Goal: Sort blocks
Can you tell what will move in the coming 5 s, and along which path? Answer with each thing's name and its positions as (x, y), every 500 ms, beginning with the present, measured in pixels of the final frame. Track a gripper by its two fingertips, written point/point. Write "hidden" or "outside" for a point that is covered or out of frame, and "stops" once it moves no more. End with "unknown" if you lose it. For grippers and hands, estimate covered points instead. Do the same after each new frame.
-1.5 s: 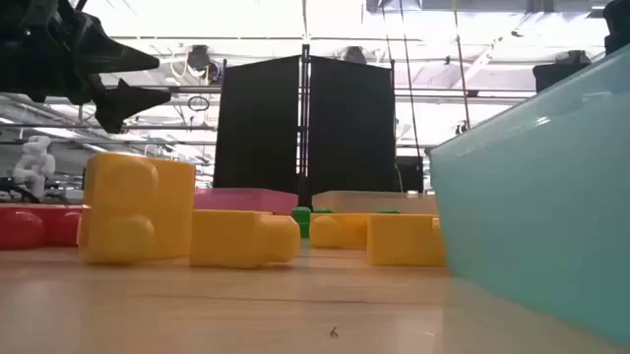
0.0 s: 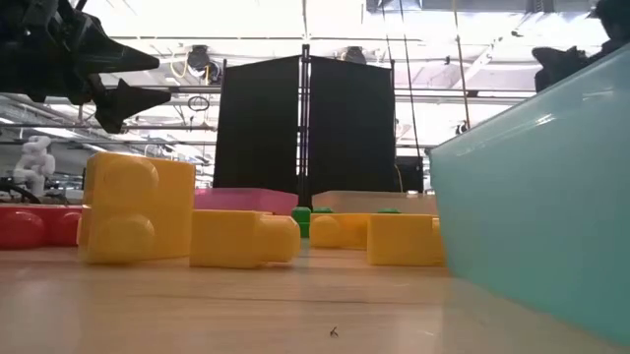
long green block: hidden hidden hidden hidden hidden hidden hidden hidden hidden (409, 191) (418, 89)
robot's left gripper: (172, 98)/(161, 68) (172, 99)/(163, 70) (174, 72)/(163, 37) (173, 64)/(161, 27) (173, 64)/(161, 27) (174, 68)/(162, 33) stops
robot's right gripper: (590, 19)/(530, 61) outside (469, 17)/(470, 24) (465, 112)/(435, 118) (421, 165)/(395, 164) (460, 221)/(427, 214) (439, 222)/(411, 208) (445, 223)/(413, 211) (445, 248)/(413, 236) (431, 229)/(420, 224) (382, 67)/(378, 75)

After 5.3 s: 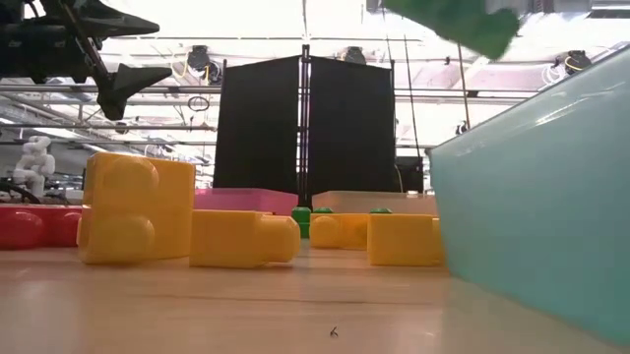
long green block: (445, 14) (561, 8) hidden hidden hidden hidden hidden hidden hidden hidden hidden
robot's left gripper: (174, 70)/(162, 31) (174, 72)/(164, 33) (174, 74)/(166, 36) (174, 63)/(165, 23) (174, 66)/(165, 26) (174, 83)/(167, 44) (174, 87)/(169, 48) (174, 90)/(170, 53) (173, 97)/(171, 60) stops
robot's right gripper: (432, 13)/(421, 34) (563, 8)/(530, 47) outside outside/(596, 106) (513, 108)/(484, 110) (509, 183)/(487, 182) (494, 189)/(471, 187) (518, 202)/(478, 200) (532, 222)/(471, 212) (531, 261)/(470, 247) (516, 256)/(493, 251)

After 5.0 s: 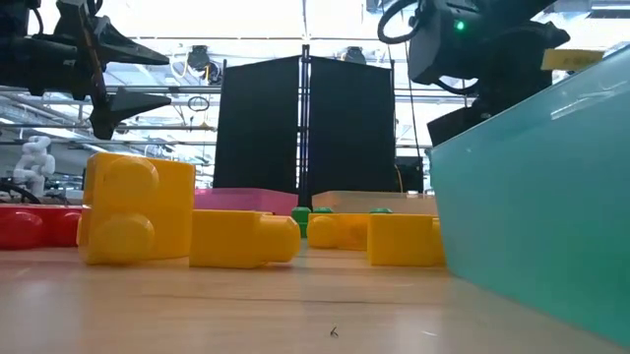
green block: hidden (454, 94) (597, 2) hidden hidden hidden hidden hidden hidden hidden hidden
yellow block: hidden hidden hidden hidden hidden hidden hidden (428, 208) (375, 131) (373, 158) hidden
robot's right gripper: (516, 256)/(493, 251) (437, 113)/(426, 124) outside/(566, 51) outside/(621, 145) (448, 41)/(427, 75) (424, 177)/(415, 178) (412, 232)/(413, 226) (422, 244)/(424, 242) (353, 134)/(357, 134) (358, 150)/(369, 152) (342, 132)/(359, 145)

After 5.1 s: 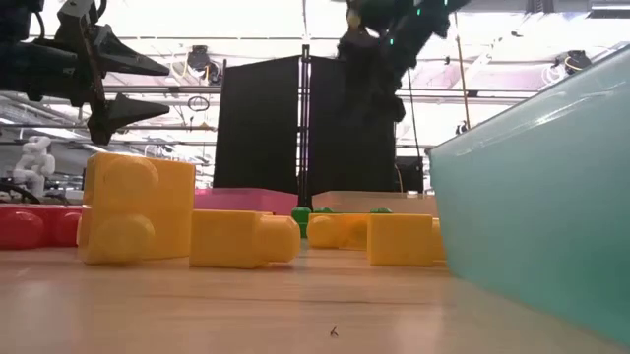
yellow block: (374, 232) (374, 232) (374, 232) (375, 232) (378, 231) (380, 192) (372, 144) hidden hidden hidden hidden
robot's right gripper: (337, 119)/(350, 136) (347, 144)/(347, 161) (375, 220)/(381, 224) (364, 231)/(379, 230) (367, 251)/(379, 246) (379, 243)/(389, 240) (351, 127)/(363, 133) (365, 169)/(382, 171) (364, 174)/(392, 177) (382, 112)/(407, 126) (414, 137)/(469, 146)

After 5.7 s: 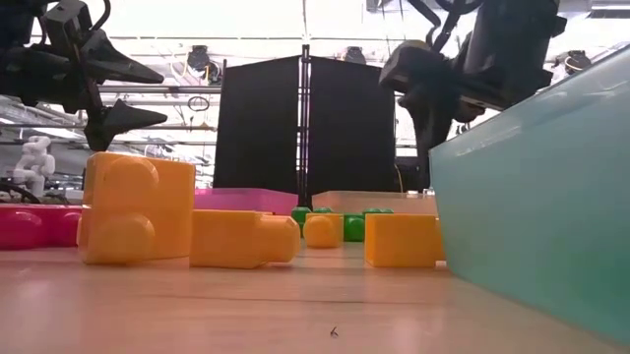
small yellow block: hidden hidden hidden (417, 193) (382, 146) (374, 144) hidden hidden hidden hidden hidden
robot's left gripper: (168, 117)/(165, 82) (168, 119)/(165, 84) (167, 121)/(164, 87) (167, 122)/(164, 87) (167, 122)/(164, 87) (167, 122)/(165, 88) (167, 122)/(165, 88) (167, 122)/(165, 88) (167, 122)/(165, 88) (167, 122)/(164, 88) (165, 130)/(162, 97)
robot's right gripper: (424, 195)/(497, 216) (437, 233)/(504, 247) (448, 238)/(471, 243) (414, 206)/(431, 209) (359, 140)/(370, 142) (360, 155)/(382, 158) (342, 115)/(356, 131) (372, 129)/(364, 157) (367, 149)/(362, 185) (365, 180)/(366, 211) (370, 191)/(371, 219)

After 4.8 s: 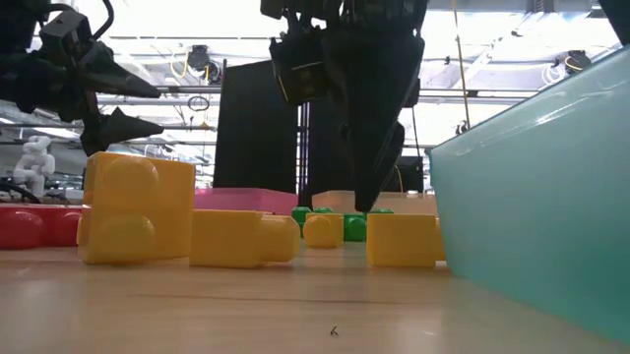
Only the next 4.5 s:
small yellow block: (414, 240) (414, 240) (414, 240) (414, 240) (419, 234) (398, 194) (372, 160) (358, 151) hidden hidden
robot's right gripper: (366, 186)/(367, 216) (370, 192)/(370, 219) (372, 199)/(372, 224) (397, 237)/(393, 251) (393, 245)/(391, 251) (383, 236)/(385, 239) (345, 151)/(347, 153) (350, 158)/(357, 159) (325, 143)/(348, 158) (313, 137)/(321, 156)

